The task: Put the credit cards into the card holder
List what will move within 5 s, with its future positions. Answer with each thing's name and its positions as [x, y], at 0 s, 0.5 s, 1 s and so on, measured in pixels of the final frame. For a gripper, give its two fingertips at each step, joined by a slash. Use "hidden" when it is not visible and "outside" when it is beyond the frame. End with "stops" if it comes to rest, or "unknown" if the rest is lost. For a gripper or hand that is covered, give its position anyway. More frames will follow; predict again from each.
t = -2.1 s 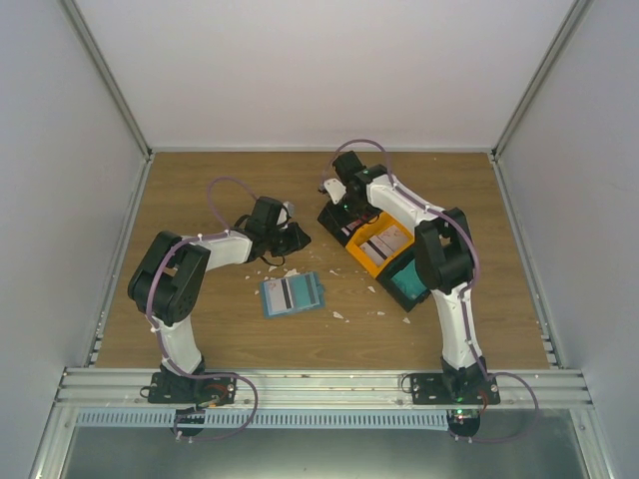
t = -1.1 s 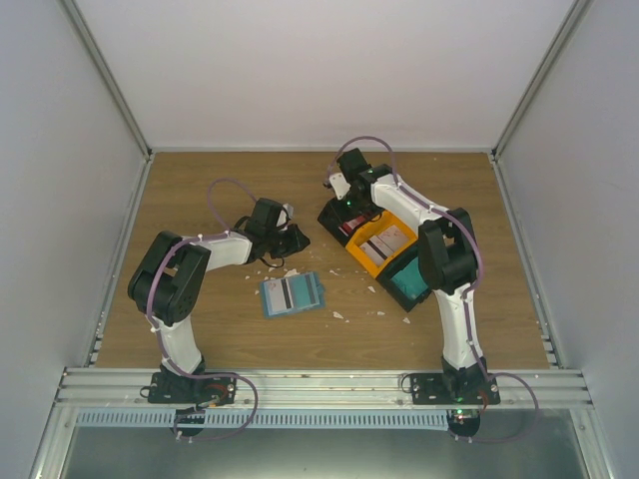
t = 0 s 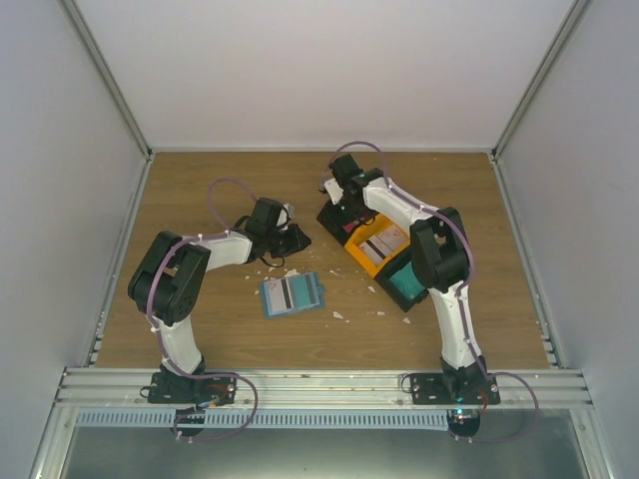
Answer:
robot's left gripper: [306, 243]/[311, 241] [315, 234]/[323, 231] [317, 234]/[326, 230] [315, 240]/[324, 236] [315, 240]/[326, 235] stops
robot's right gripper: [328, 225]/[342, 218] [340, 212]/[354, 204] [339, 224]/[352, 215] [340, 238]/[353, 229] [348, 219]/[361, 207] [354, 224]/[367, 210] [362, 216]/[368, 209] [369, 206]/[371, 204] [377, 202]/[377, 202] [377, 197]/[381, 194] [361, 205]/[373, 197]

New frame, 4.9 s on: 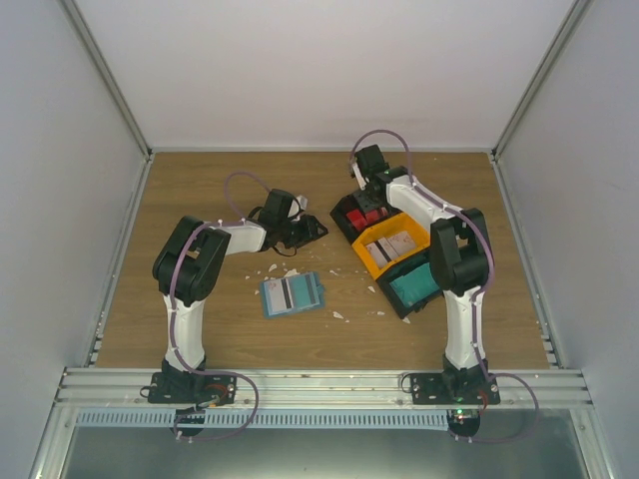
red credit card: [356, 220] [356, 220] [356, 220] [355, 224] [353, 231] stops
robot's left gripper: [316, 237]/[328, 232] [321, 235]/[333, 229] [328, 236]/[340, 229] [332, 242]/[341, 237] [333, 244]/[339, 240] [334, 244]/[339, 240] [334, 244]/[339, 240] [333, 242]/[338, 239] [333, 242]/[338, 239] [332, 242]/[337, 239] [321, 237]/[326, 234]
robot's right gripper: [367, 201]/[378, 194] [352, 218]/[366, 210] [349, 221]/[365, 214] [349, 229]/[358, 227] [348, 226]/[353, 225] [341, 234]/[347, 233] [338, 235]/[348, 233] [335, 237]/[347, 233] stops

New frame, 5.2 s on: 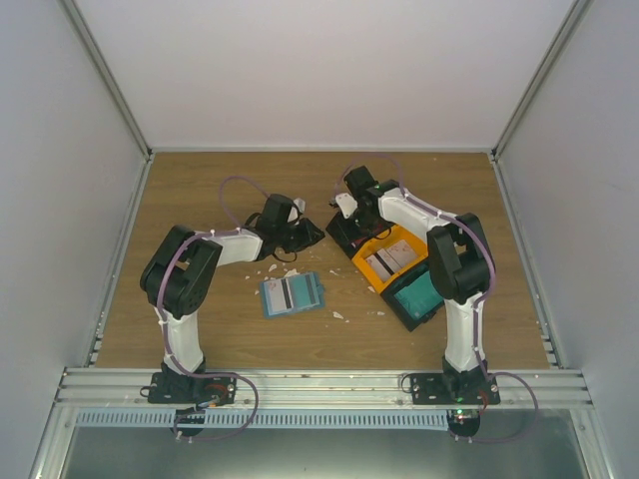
red credit card: [352, 234] [352, 234] [352, 234] [351, 235] [349, 237] [348, 237] [345, 237] [341, 236] [338, 236] [325, 249] [320, 258]
robot's left gripper: [319, 237]/[324, 235] [317, 239]/[322, 236] [317, 239]/[322, 237] [314, 237]/[319, 235] [313, 237]/[318, 235] [313, 238]/[318, 235] [312, 238]/[318, 235] [310, 239]/[316, 236] [301, 248]/[313, 242] [309, 257]/[317, 255] [318, 264]/[318, 264]
robot's right gripper: [337, 241]/[346, 237] [338, 239]/[346, 235] [339, 239]/[351, 233] [334, 244]/[344, 239] [333, 242]/[341, 238] [334, 240]/[340, 237] [337, 238]/[340, 237] [343, 226]/[343, 225] [343, 224]/[344, 223] [324, 251]/[324, 251] [323, 258]/[323, 258]

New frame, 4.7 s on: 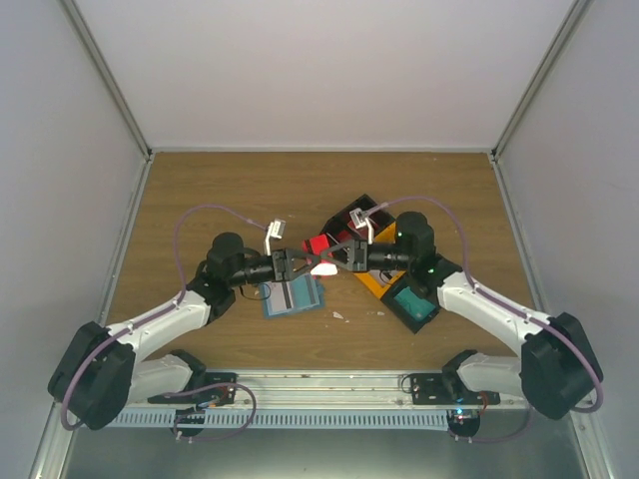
red credit card: [319, 255] [321, 259] [304, 267] [286, 274] [285, 285] [286, 294] [286, 295] [290, 295] [296, 295] [304, 293] [302, 294]
robot's left gripper: [315, 260]/[319, 259] [318, 264]/[318, 264] [317, 263]/[317, 263] [284, 272]/[284, 272] [282, 300]/[282, 300] [284, 296]/[285, 295] [283, 300]/[283, 299] [287, 299]/[288, 299] [293, 299]/[294, 298] [300, 298]/[306, 294] [292, 302]/[306, 296]
robot's right gripper: [321, 254]/[322, 254] [323, 258]/[323, 258] [322, 257]/[323, 257] [322, 269]/[337, 266] [310, 290]/[325, 284] [313, 291]/[323, 287] stops

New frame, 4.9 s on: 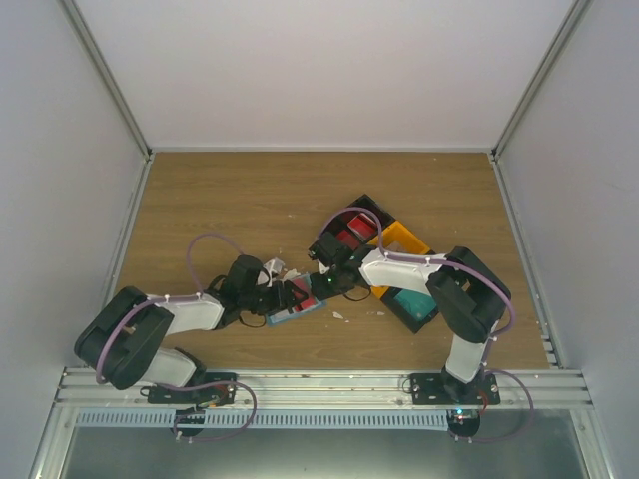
teal card holder: [295, 298] [285, 301] [279, 303] stops
red credit card: [304, 293] [293, 298] [286, 301] [285, 302] [286, 301] [290, 300] stops
robot's left gripper: [293, 302]/[307, 296] [282, 304]/[299, 297] [272, 306]/[292, 295] [266, 307]/[283, 298] [273, 305]/[284, 300] [279, 303]/[292, 299] [251, 289]/[268, 282] [246, 306]/[261, 297] [249, 303]/[262, 295] [251, 302]/[263, 295] [255, 302]/[264, 296]
robot's right gripper: [313, 292]/[323, 289] [312, 296]/[323, 293] [306, 294]/[319, 290] [305, 298]/[319, 295] [303, 303]/[313, 301] [303, 299]/[312, 297] [277, 296]/[288, 292] [273, 309]/[279, 307] [279, 307]/[279, 307] stops

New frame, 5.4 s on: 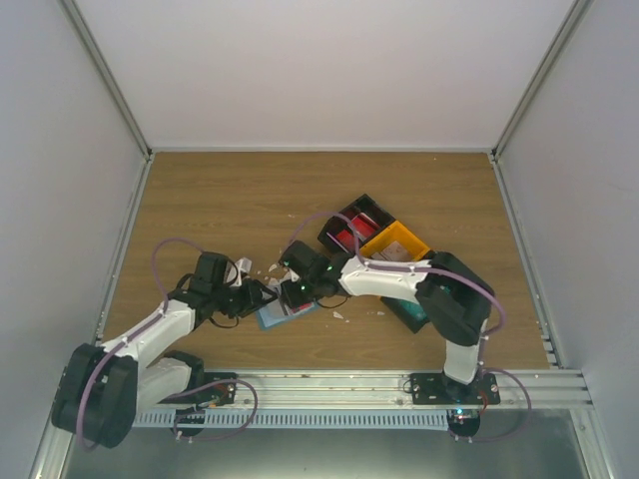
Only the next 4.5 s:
robot's left gripper: [267, 302]/[276, 296] [281, 294]/[292, 287] [291, 279]/[304, 272] [282, 276]/[297, 270] stops
robot's right gripper: [282, 299]/[291, 296] [309, 266]/[323, 264] [327, 242]/[344, 236] [323, 245]/[339, 237] [320, 251]/[335, 242] [320, 250]/[332, 243] [321, 246]/[331, 241] [324, 246]/[332, 242] [328, 243]/[330, 242] [330, 237]/[330, 237]

